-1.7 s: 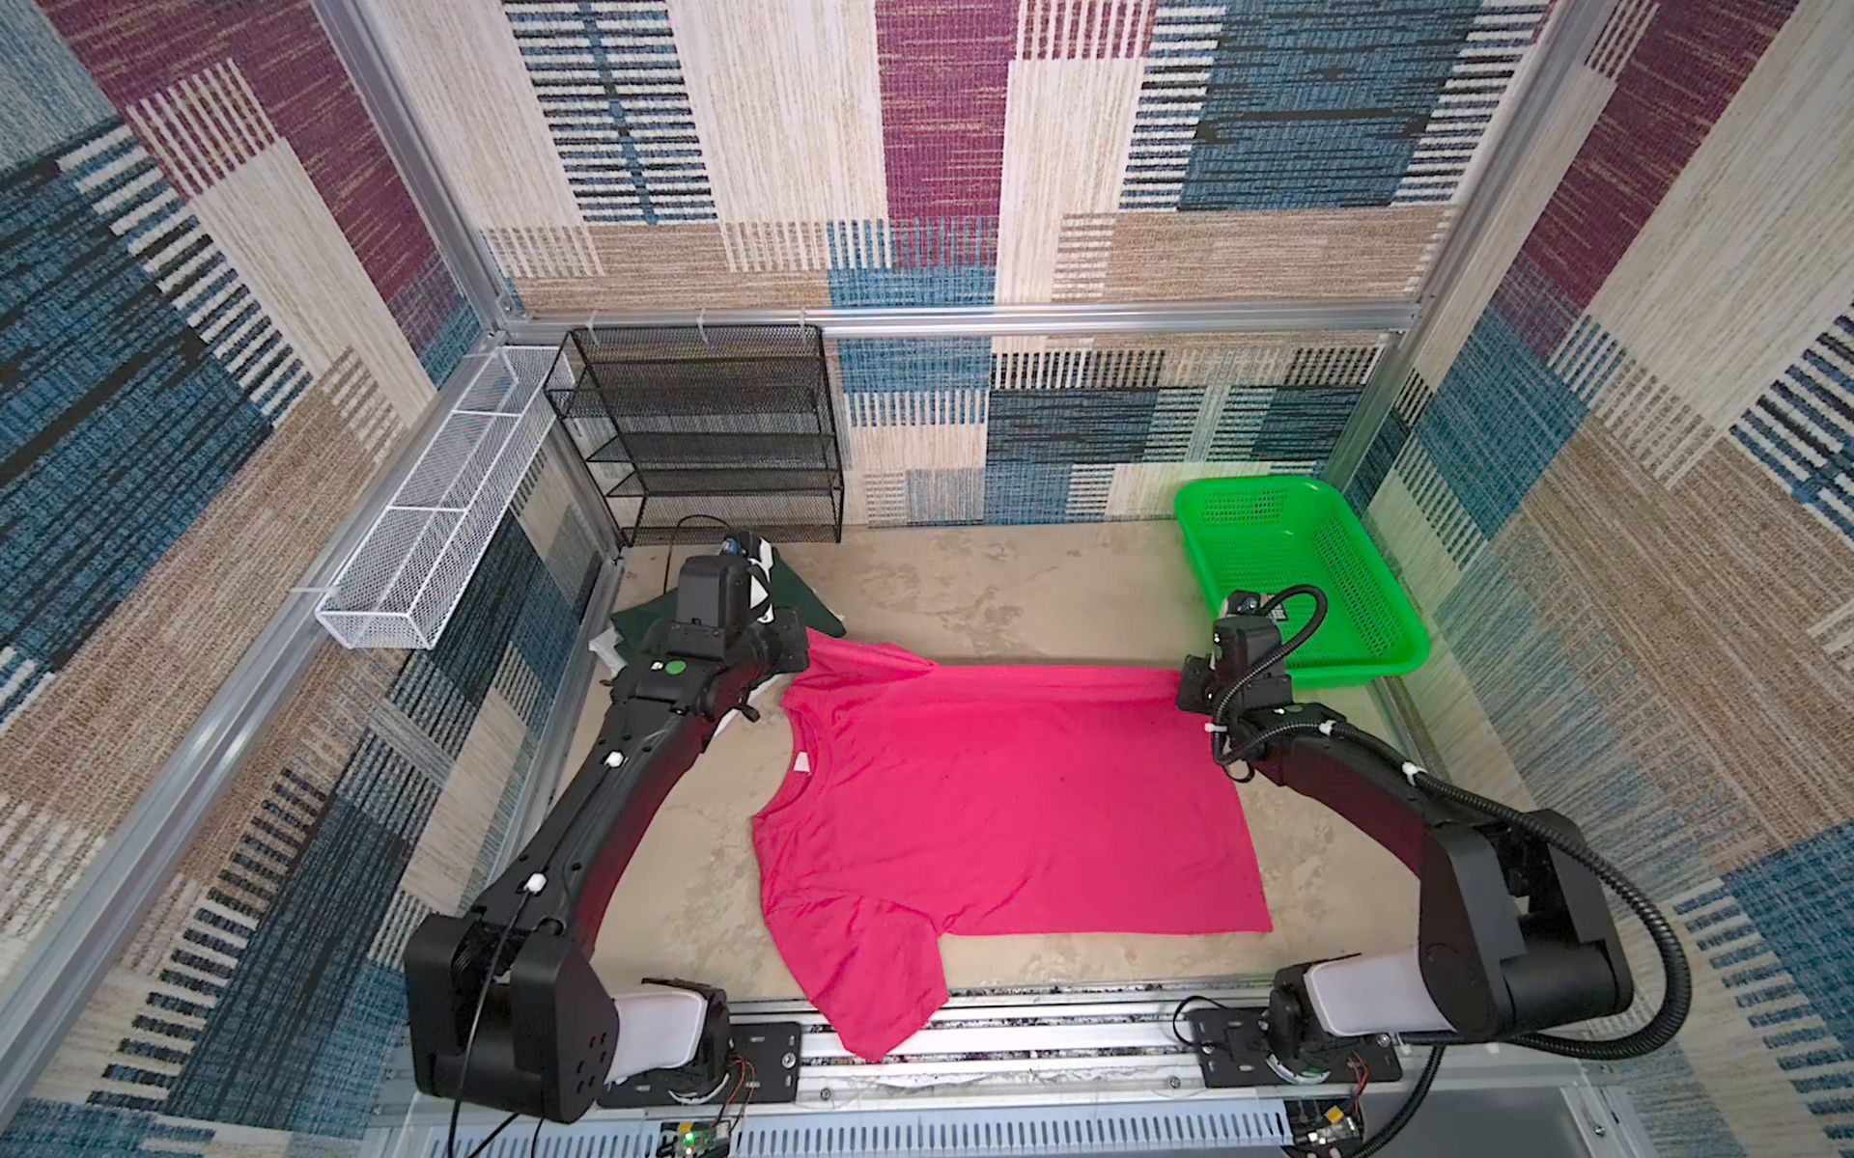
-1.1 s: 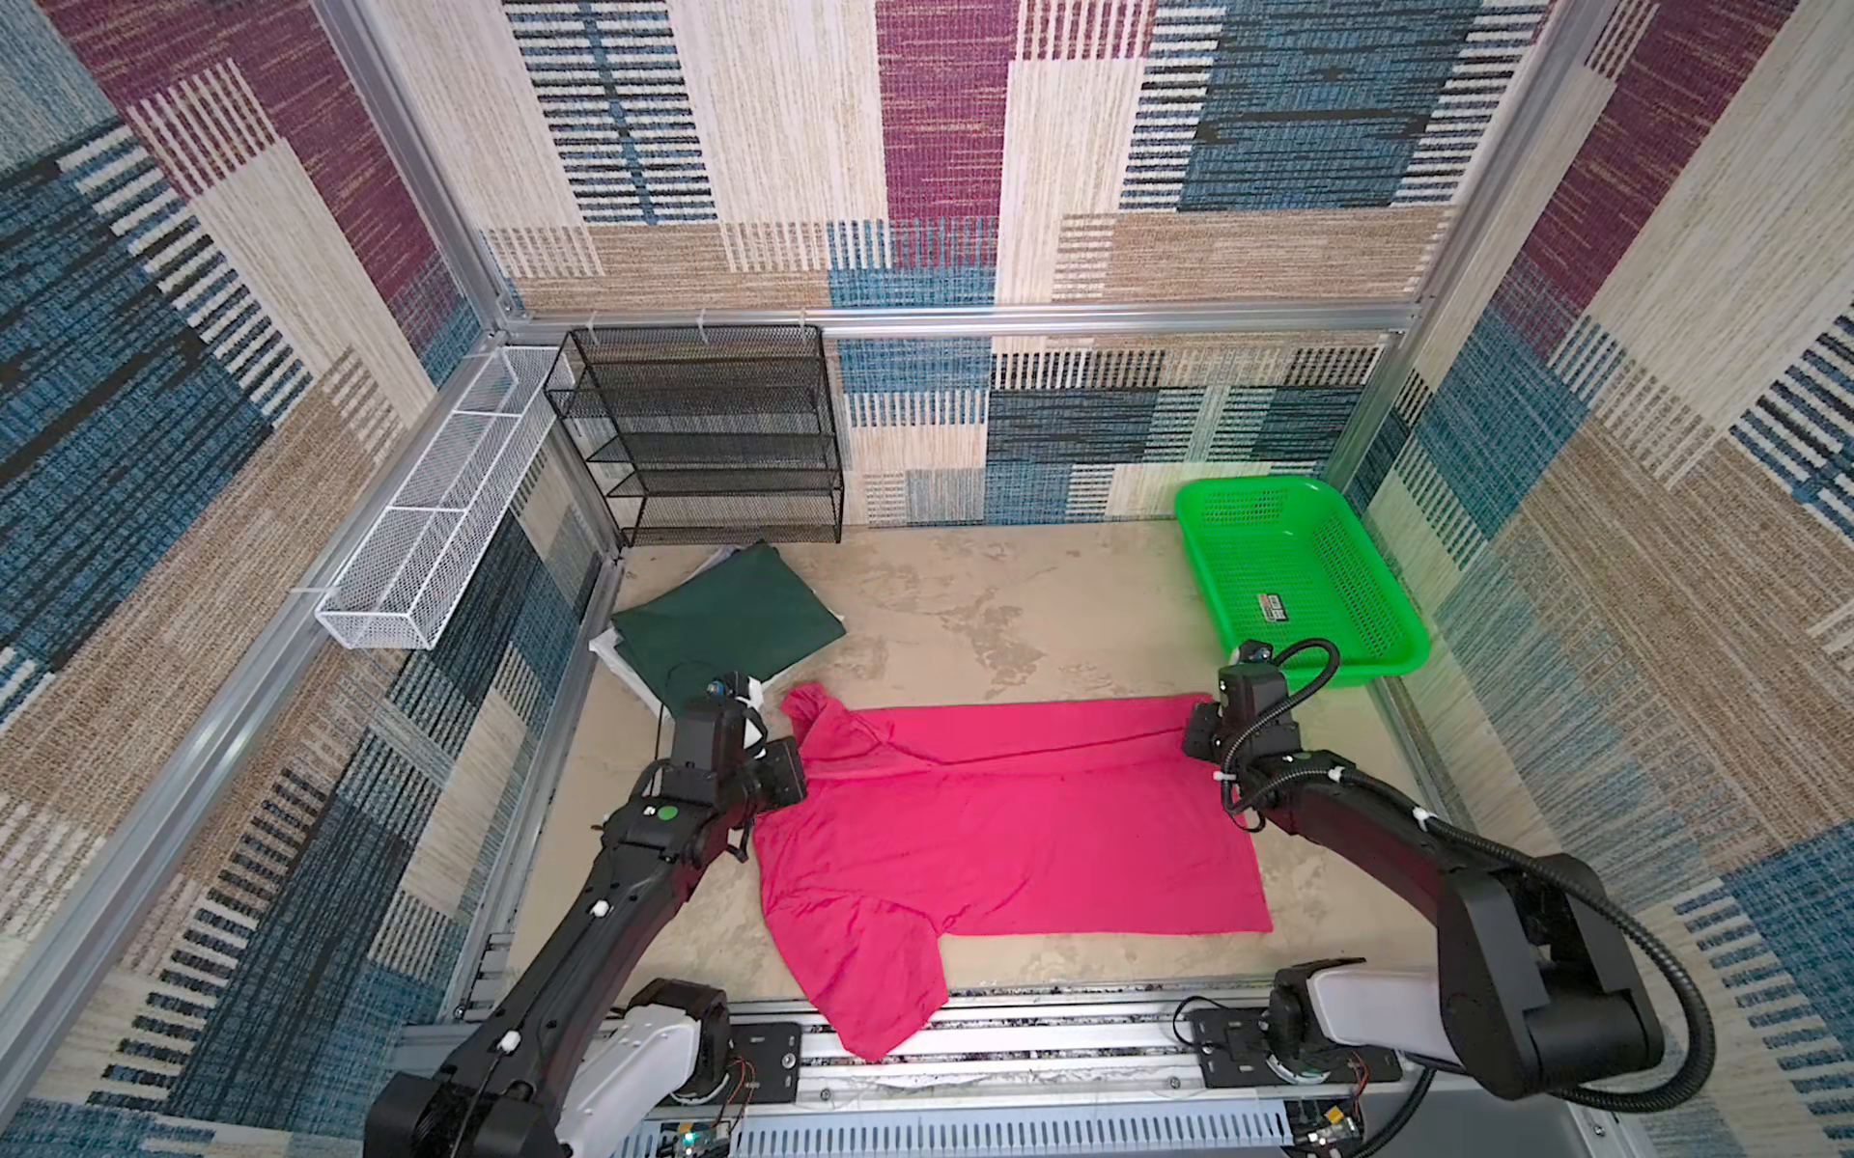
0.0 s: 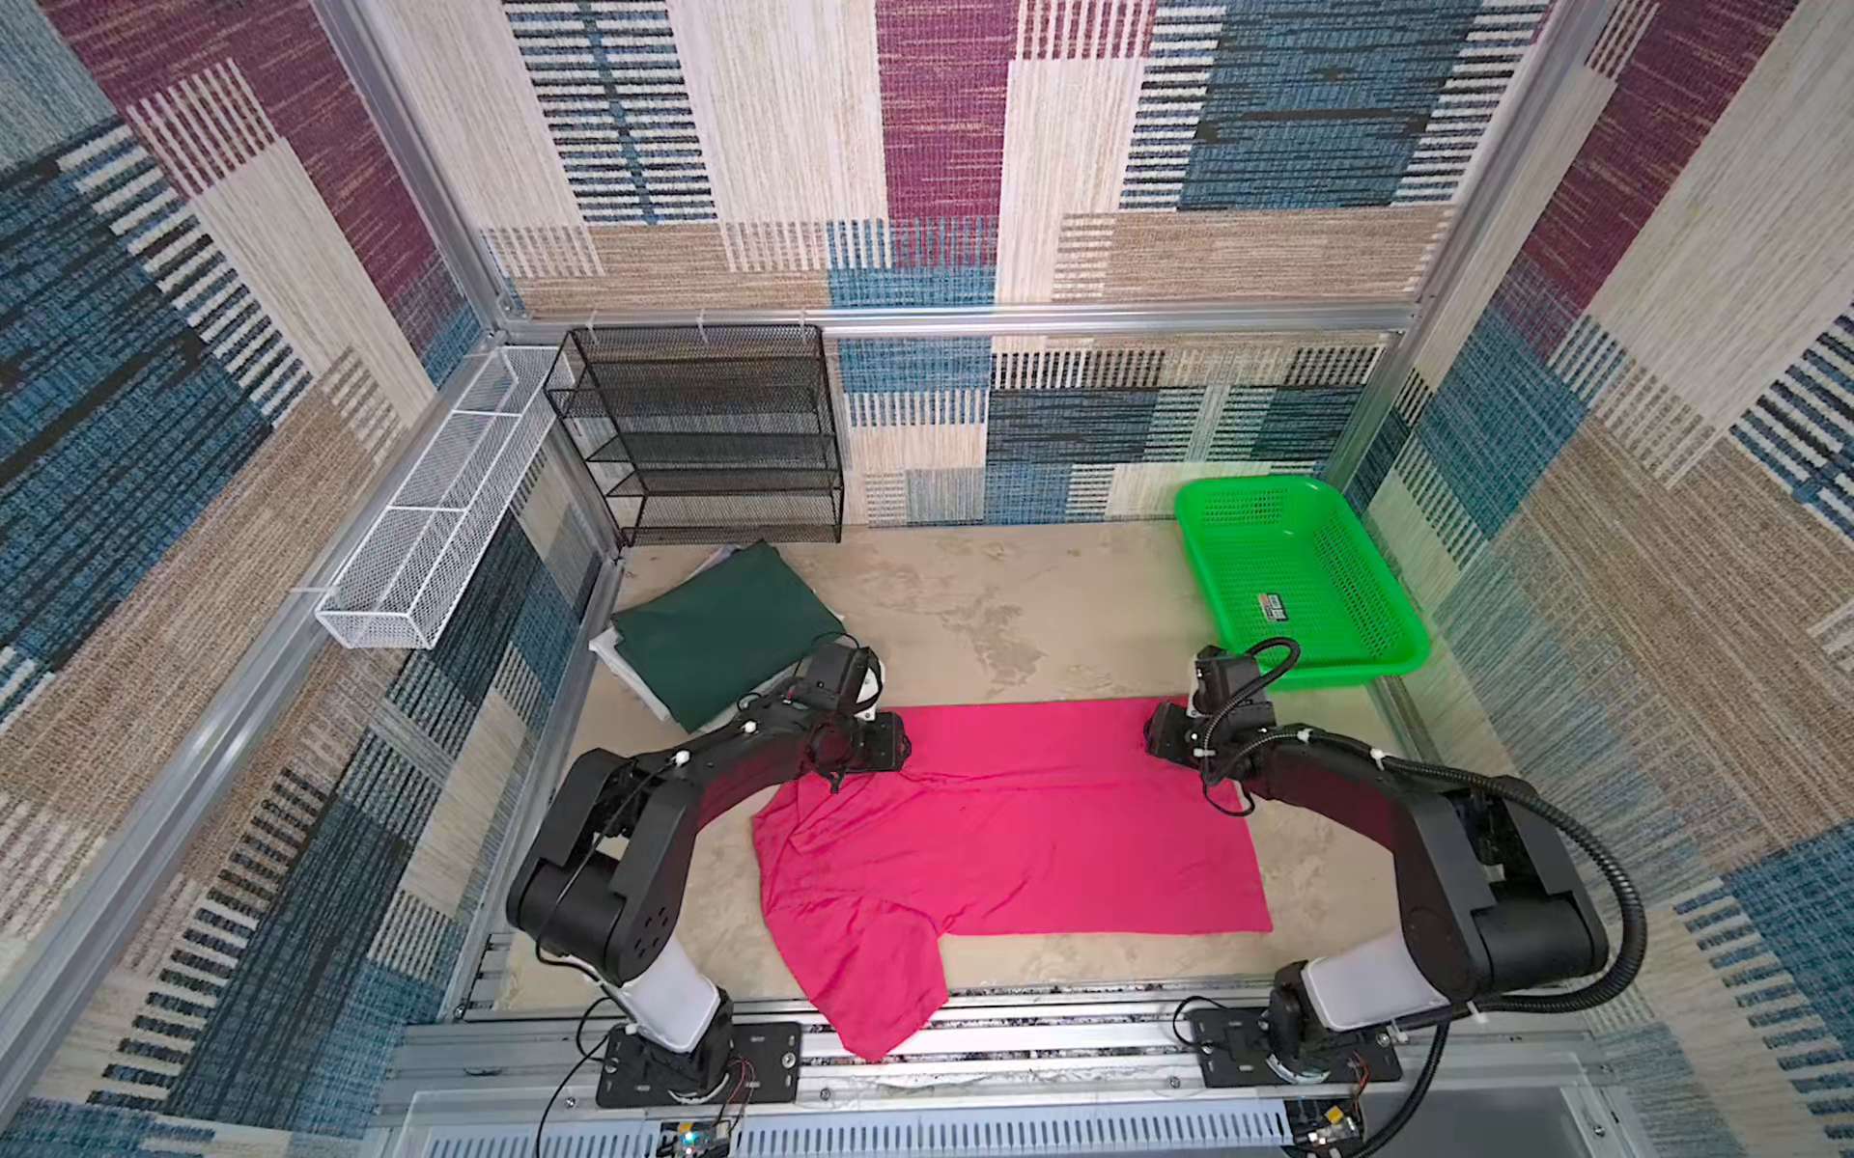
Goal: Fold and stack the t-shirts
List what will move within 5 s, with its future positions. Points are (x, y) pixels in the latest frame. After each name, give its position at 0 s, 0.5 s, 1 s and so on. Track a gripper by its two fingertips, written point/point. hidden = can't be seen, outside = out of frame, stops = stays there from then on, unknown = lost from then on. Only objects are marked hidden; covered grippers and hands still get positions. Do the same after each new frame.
left gripper: (895, 753)/(895, 773) (901, 766)/(897, 786) (907, 779)/(898, 799) (911, 798)/(900, 815) (908, 813)/(898, 824) (885, 796)/(883, 805) (858, 763)/(867, 772) (831, 730)/(852, 738) (804, 714)/(817, 718) (793, 719)/(800, 725) (786, 714)/(798, 720)

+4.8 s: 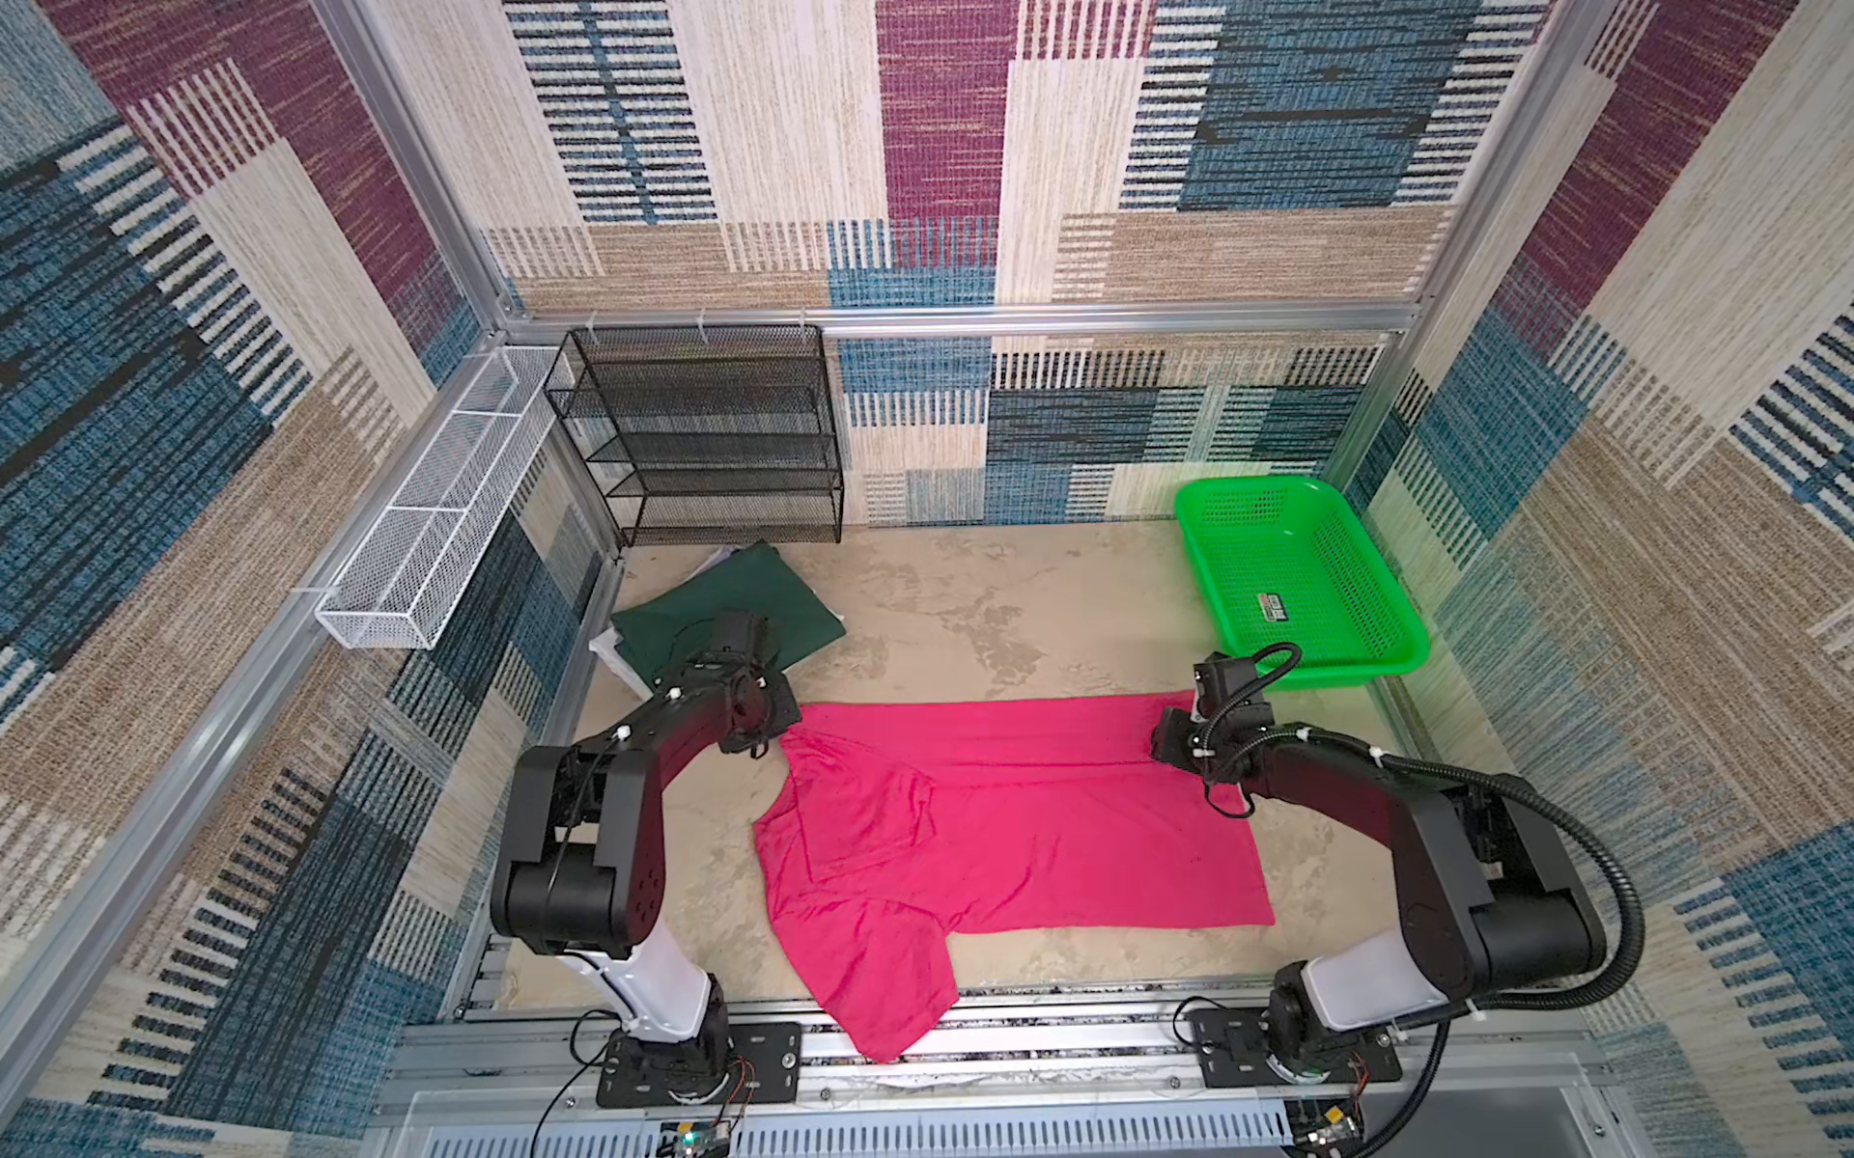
pink t-shirt: (985, 834) (985, 834) (984, 830) (982, 824) (968, 802) (949, 774) (936, 755) stops
left gripper: (785, 724)/(791, 730) (788, 703)/(805, 709) (787, 710)/(803, 715) (785, 719)/(796, 722) (772, 698)/(780, 701) (754, 666)/(762, 669) (757, 689)/(767, 696) (802, 819)/(817, 839) (827, 917)/(831, 943) (849, 938)/(849, 958) (834, 938)/(837, 947)
right gripper: (1156, 750)/(1162, 735) (1153, 718)/(1164, 701) (1147, 700)/(1156, 689) (1142, 691)/(1149, 684) (1135, 669)/(1141, 663) (1127, 641)/(1133, 635) (1127, 656)/(1134, 647) (1143, 758)/(1154, 738) (1158, 802)/(1169, 782) (1159, 805)/(1170, 785) (1164, 819)/(1176, 802)

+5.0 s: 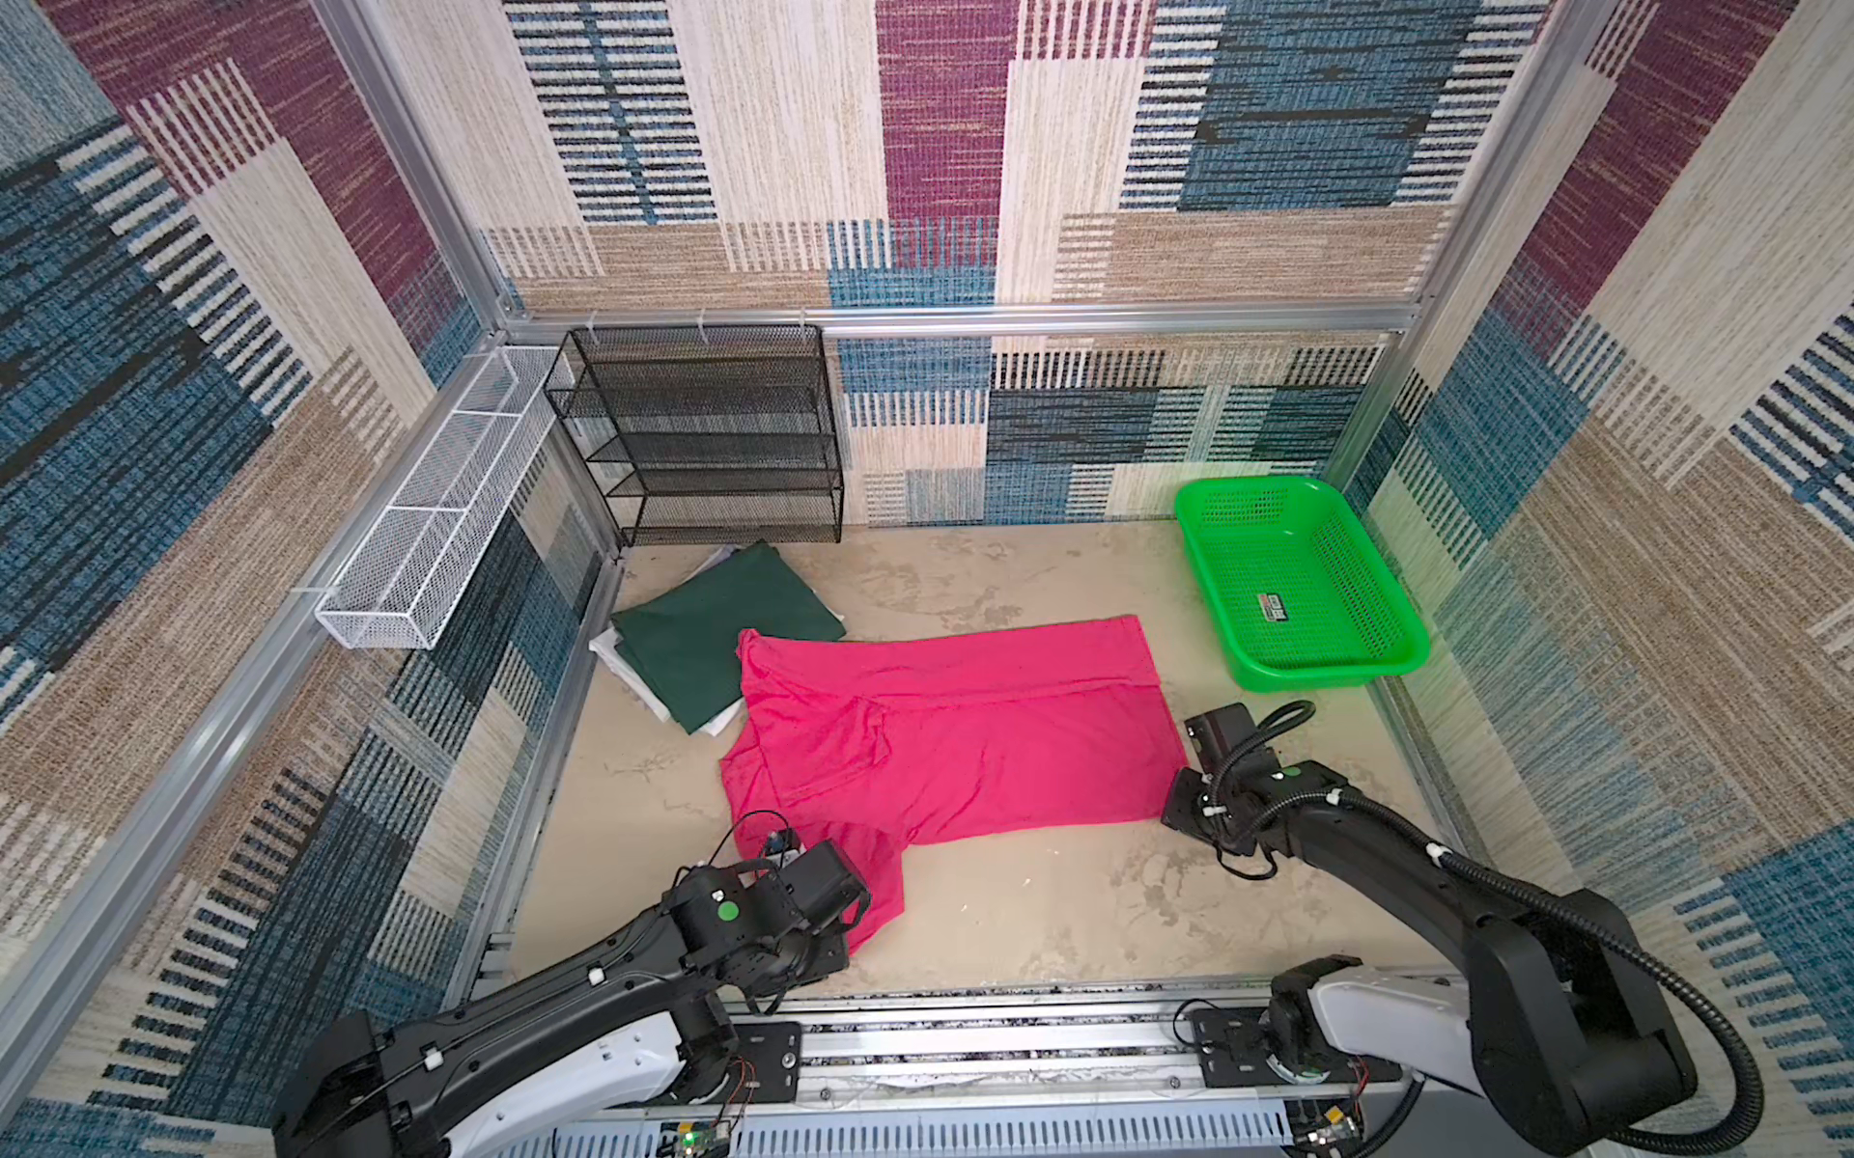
pink t-shirt: (936, 753) (936, 753) (936, 748) (936, 740) (936, 731) (936, 721) (936, 714) stops
left gripper: (834, 938)/(837, 947) (834, 938)/(837, 947) (825, 917)/(829, 925) (808, 877)/(813, 884) (793, 832)/(799, 838) (789, 758)/(795, 764) (793, 706)/(799, 712) (787, 681)/(793, 687) (778, 667)/(786, 673) (770, 657)/(790, 661) (821, 710)/(844, 712)
right gripper: (1164, 819)/(1176, 802) (1167, 808)/(1176, 799) (1169, 799)/(1174, 793) (1171, 782)/(1177, 776) (1172, 764)/(1178, 758) (1166, 737)/(1172, 731) (1157, 710)/(1163, 704) (1147, 693)/(1153, 688) (1137, 682)/(1143, 676) (1149, 694)/(1157, 679) (1153, 723)/(1162, 706)

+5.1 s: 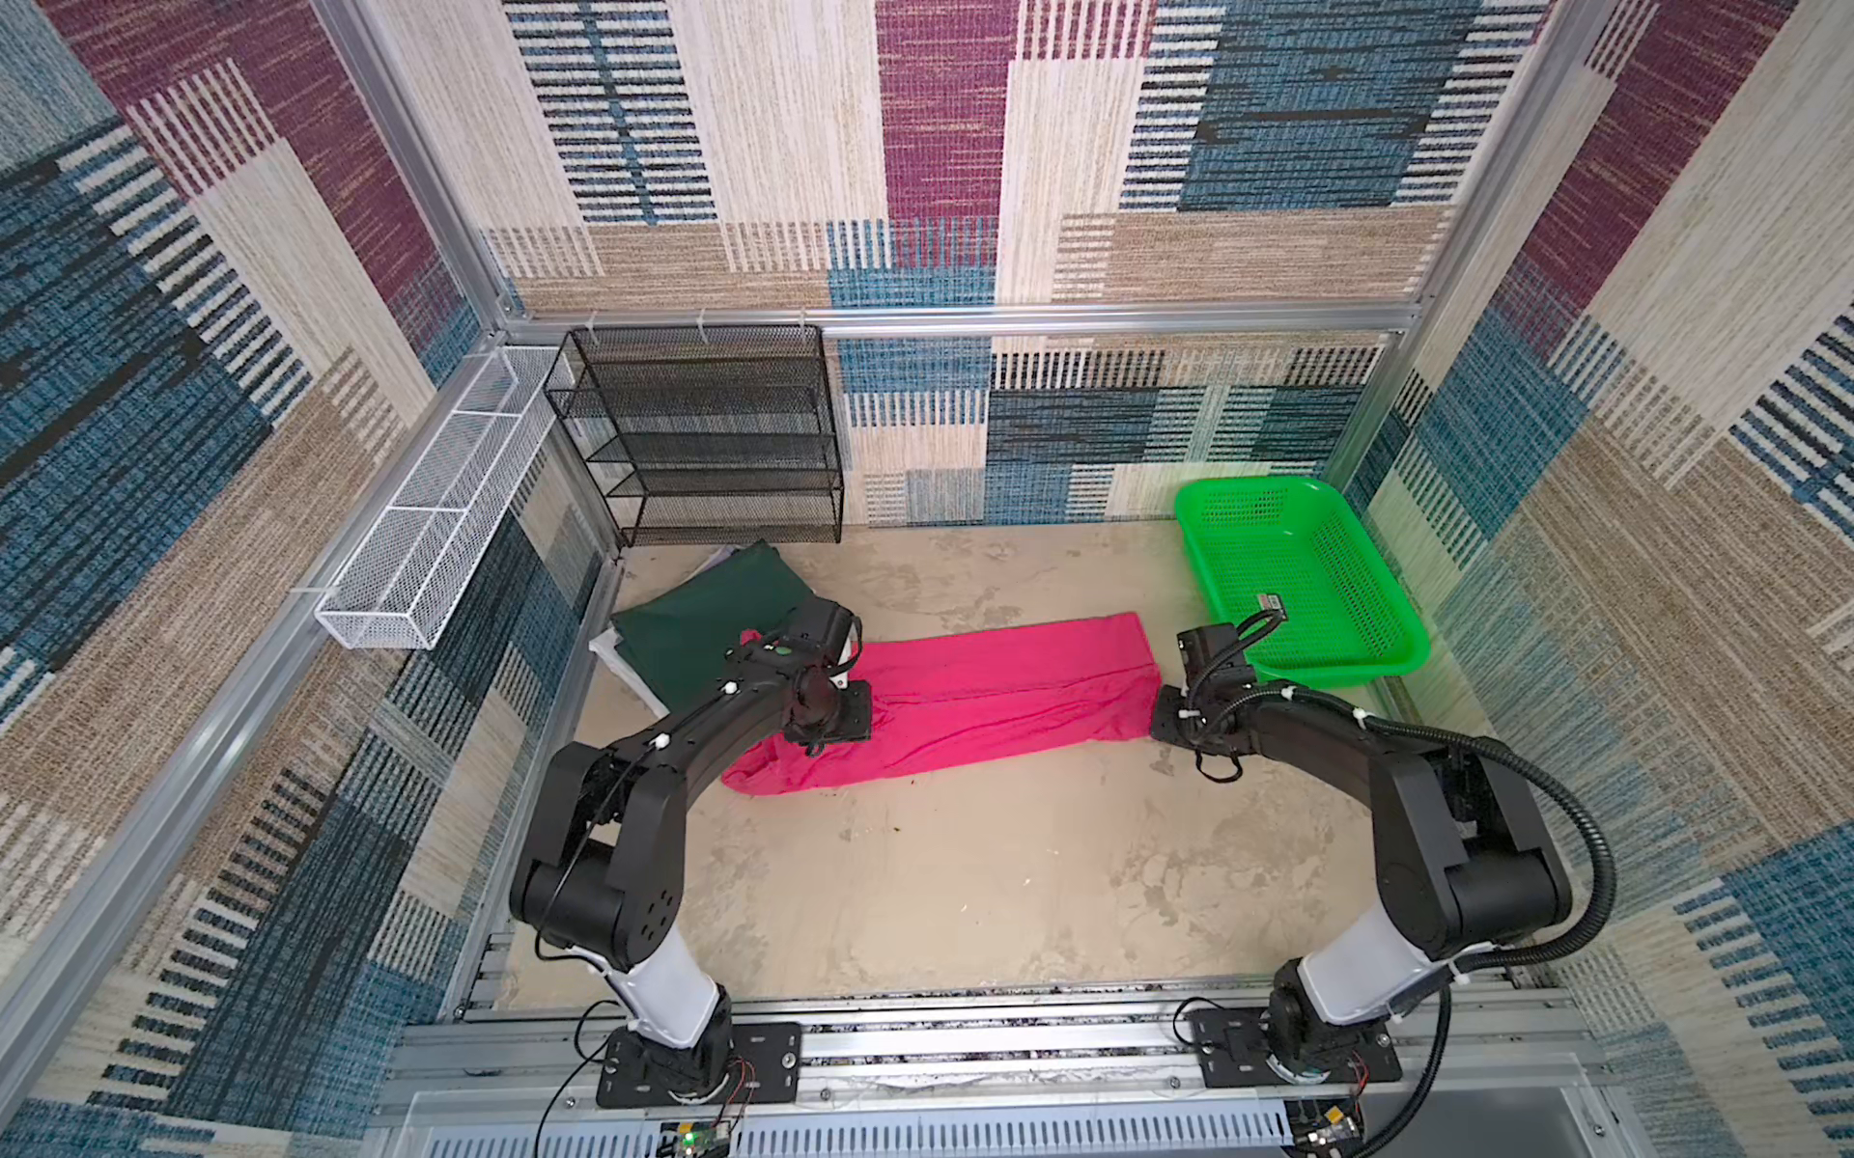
left gripper: (840, 730)/(863, 732) (848, 733)/(864, 736) (856, 706)/(865, 709) (862, 677)/(871, 680) (850, 695)/(863, 698) (838, 712)/(855, 715) (847, 693)/(856, 696) (853, 671)/(864, 675) (847, 680)/(865, 686) (808, 724)/(827, 730) (802, 727)/(818, 731)

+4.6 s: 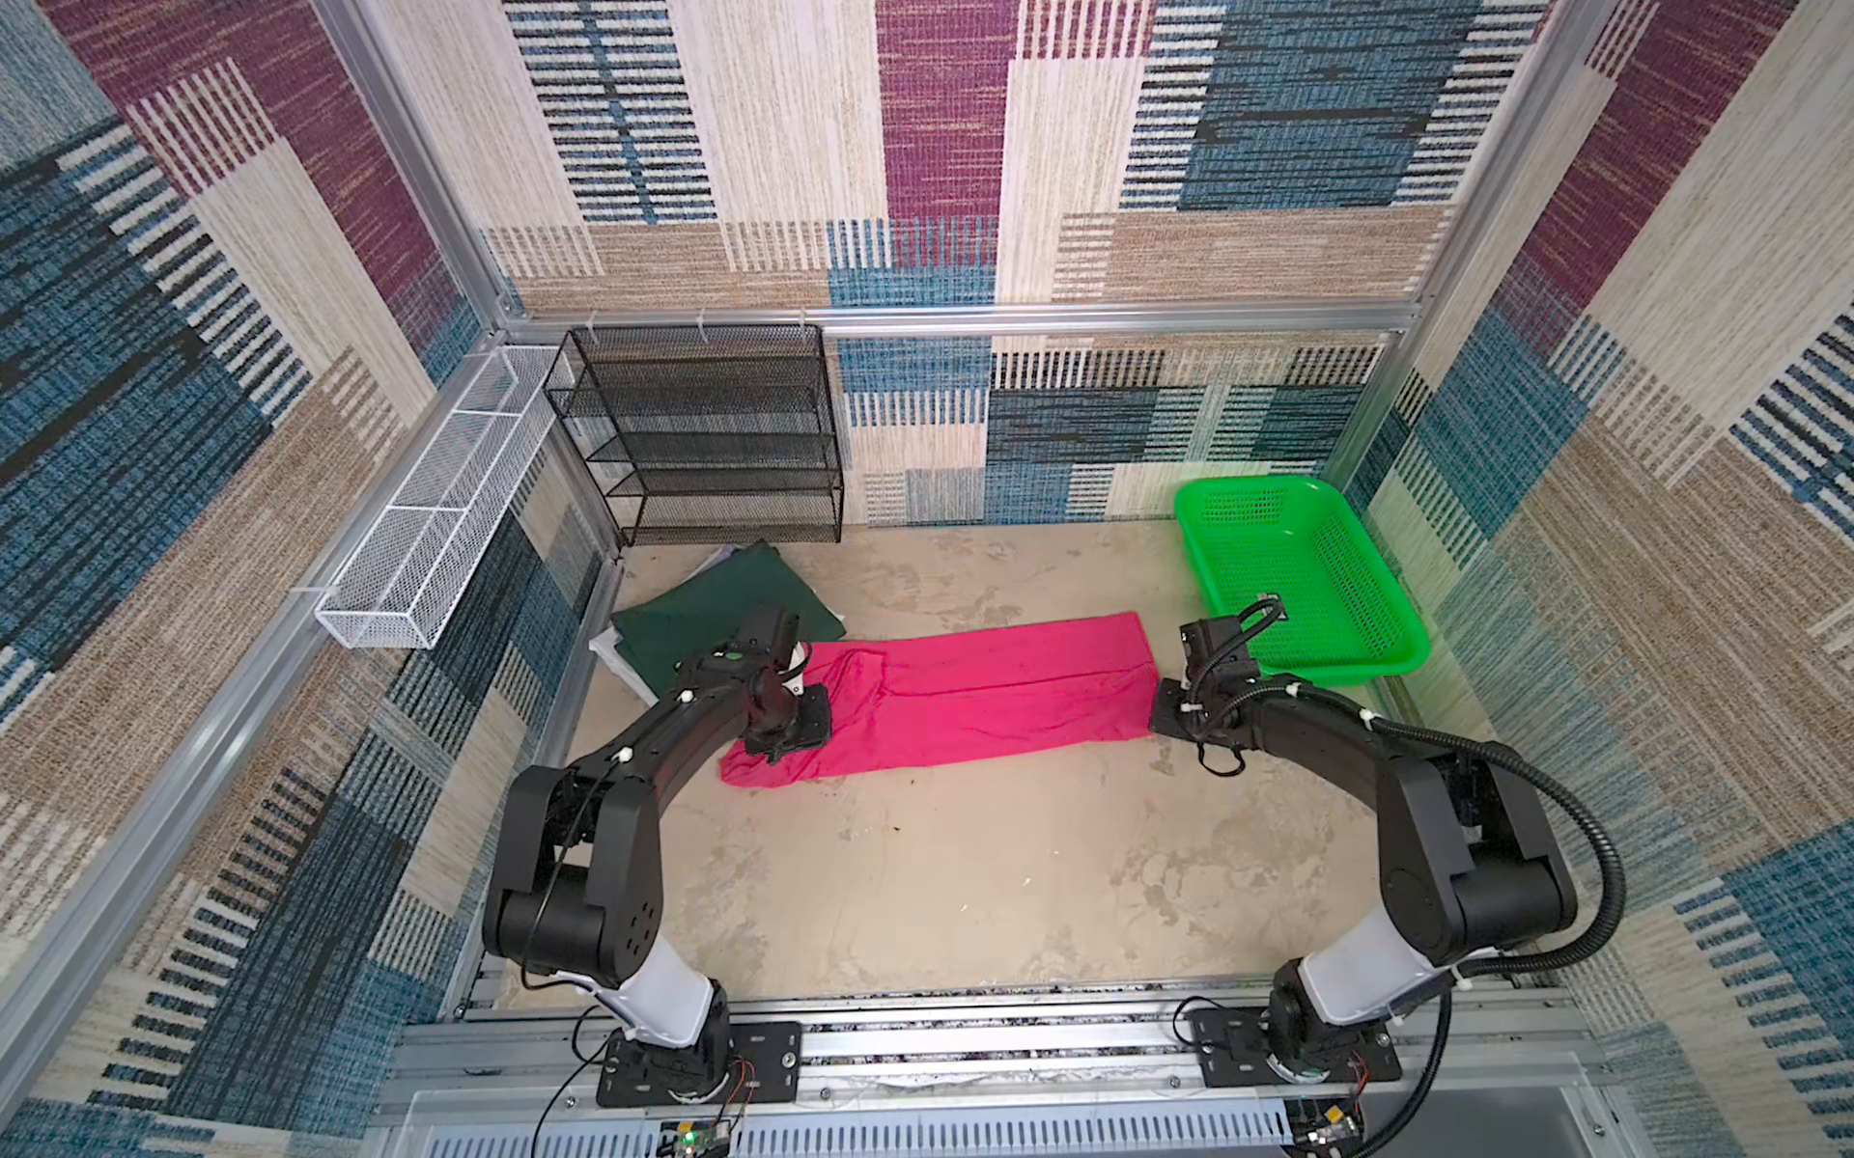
pink t-shirt: (936, 701) (936, 701) (936, 701) (937, 699) (938, 698) (938, 698) (938, 698) (938, 699) (938, 701) (944, 716) (954, 735)
left gripper: (800, 732)/(820, 738) (802, 725)/(817, 730) (804, 718)/(815, 721) (802, 693)/(810, 696) (790, 662)/(800, 664) (760, 684)/(779, 682) (761, 750)/(784, 750) (763, 767)/(779, 767) (760, 773)/(770, 773) (749, 768)/(757, 768) (740, 756)/(754, 754)
right gripper: (1153, 727)/(1162, 709) (1152, 730)/(1160, 713) (1151, 734)/(1159, 717) (1150, 739)/(1159, 722) (1150, 745)/(1159, 727) (1151, 742)/(1160, 725) (1151, 729)/(1160, 713) (1150, 727)/(1157, 716) (1148, 727)/(1154, 718) (1161, 746)/(1167, 737) (1181, 764)/(1188, 750)

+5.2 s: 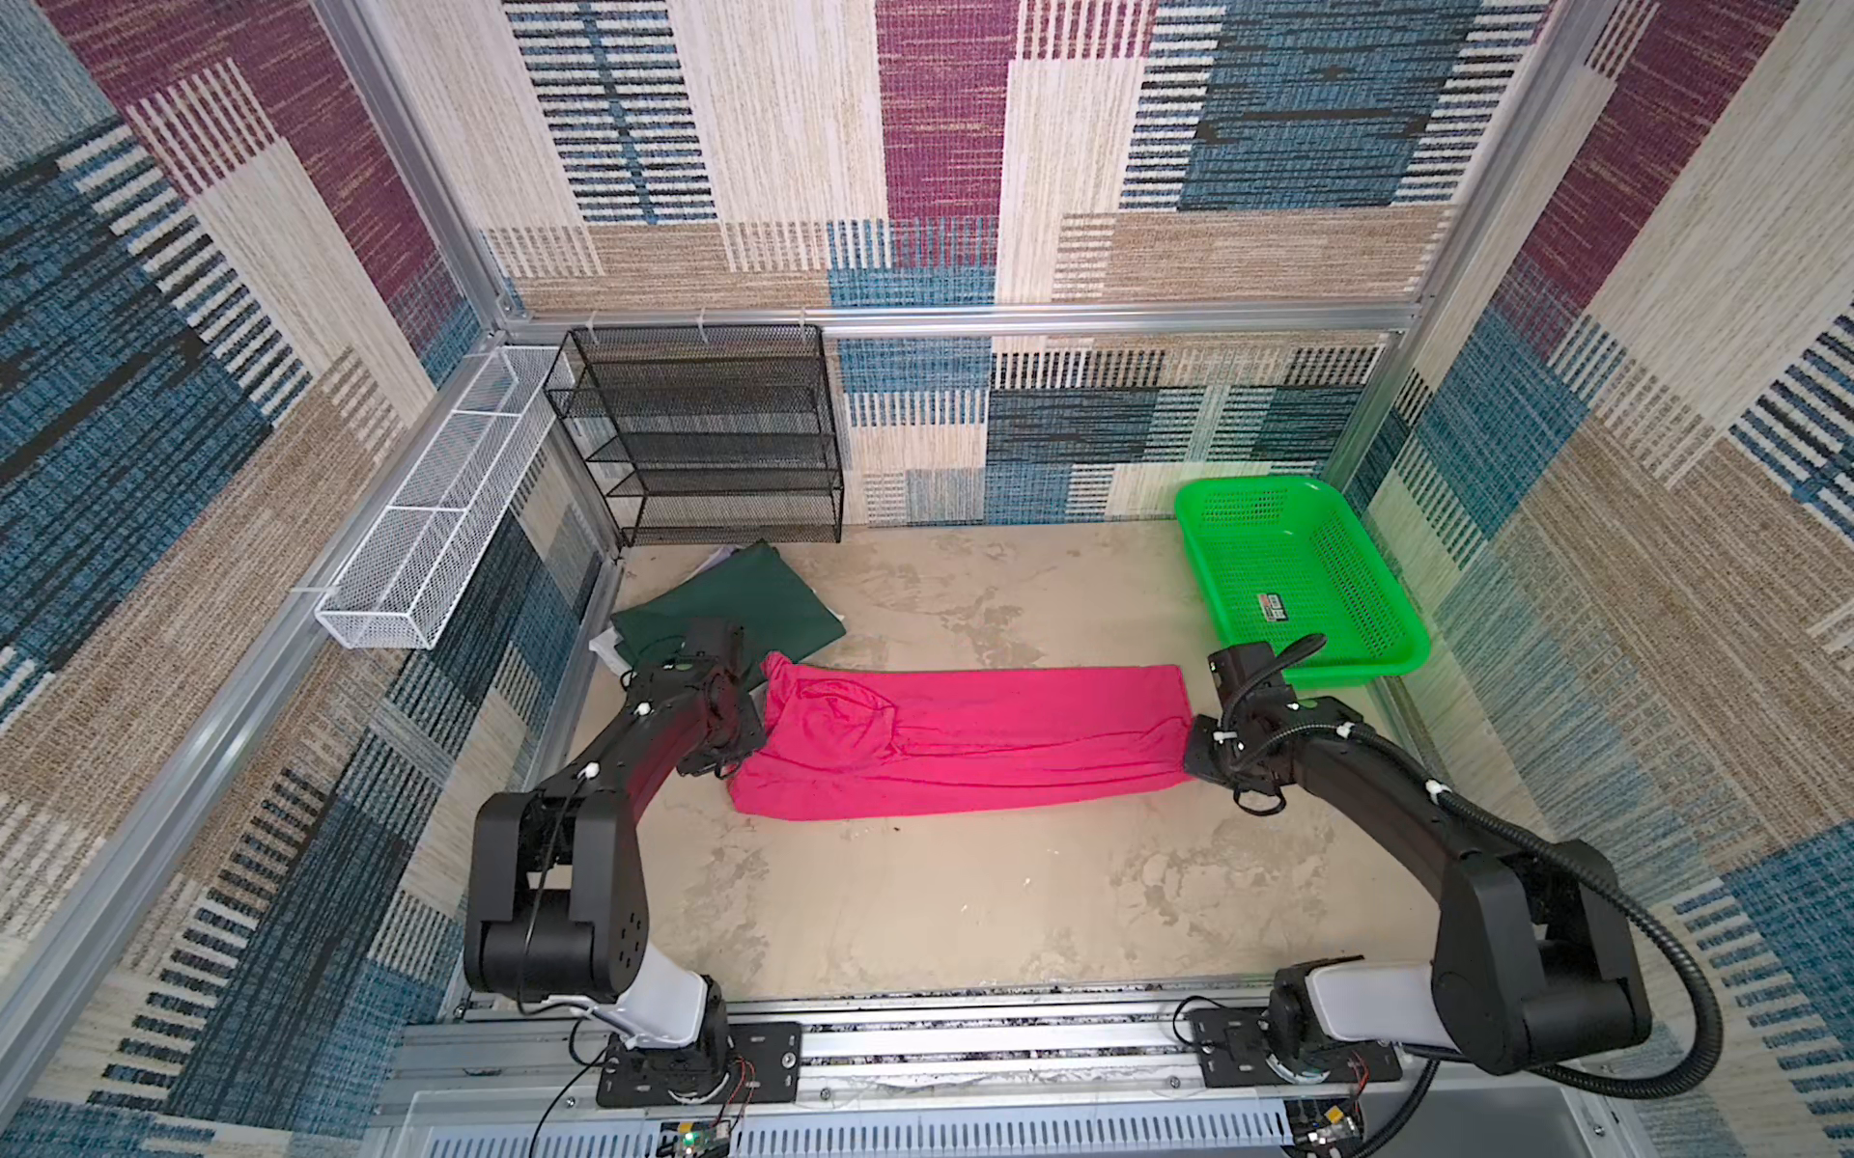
pink t-shirt: (959, 741) (965, 744) (965, 744) (1008, 724) (997, 732) (988, 764) stops
left gripper: (739, 750)/(756, 747) (802, 732)/(826, 732) (846, 738)/(869, 738) (913, 683)/(936, 683) (944, 625)/(968, 628) (938, 608)/(962, 611) (961, 604)/(984, 605) (970, 612)/(991, 612) (968, 619)/(988, 619) (979, 619)/(999, 621) (979, 631)/(999, 628)
right gripper: (1188, 767)/(1196, 750) (1159, 706)/(1170, 689) (1107, 715)/(1118, 701) (1141, 735)/(1150, 721) (1040, 834)/(1046, 816) (1005, 874)/(1011, 857) (1055, 814)/(1061, 797) (1077, 790)/(1083, 773) stops

